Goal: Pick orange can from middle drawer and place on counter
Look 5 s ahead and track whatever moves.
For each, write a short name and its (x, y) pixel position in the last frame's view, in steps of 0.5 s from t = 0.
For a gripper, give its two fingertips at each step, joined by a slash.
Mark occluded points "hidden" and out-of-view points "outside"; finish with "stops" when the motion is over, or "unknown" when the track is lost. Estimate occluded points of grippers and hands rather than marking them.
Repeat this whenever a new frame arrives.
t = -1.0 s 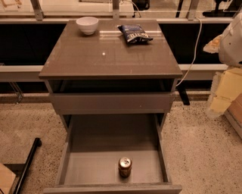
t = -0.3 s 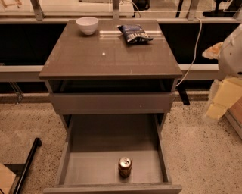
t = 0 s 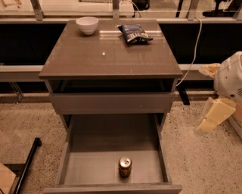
robot gripper with yellow fingers: (198, 131)/(200, 70) (192, 128)/(200, 67) (184, 131)/(195, 74) (164, 143)/(179, 93) (158, 147)/(174, 99) (150, 150)/(168, 107) (145, 155)/(161, 114) (141, 160)/(154, 119) (136, 161)/(147, 120) (130, 165)/(138, 127) (124, 171)/(133, 134)

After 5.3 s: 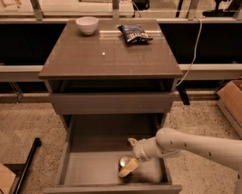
orange can: (125, 167) (125, 167) (126, 164) (128, 157) (135, 141) (154, 111) (165, 84) (168, 67) (164, 63) (159, 56) (153, 52)
robot gripper with yellow fingers: (121, 175)/(129, 139) (120, 176)/(128, 147) (121, 171)/(128, 151) (123, 161)/(131, 147) (129, 146)/(139, 131) (147, 117)/(161, 100) (158, 90)/(173, 71) (160, 73)/(177, 54) (156, 68)/(172, 51) (152, 60)/(167, 45) (147, 55)/(160, 41)

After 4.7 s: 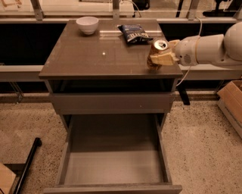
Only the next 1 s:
orange can: (157, 55) (152, 50) (147, 45)
robot gripper with yellow fingers: (151, 58)/(165, 43) (146, 53)/(158, 39) (141, 47)/(153, 35)

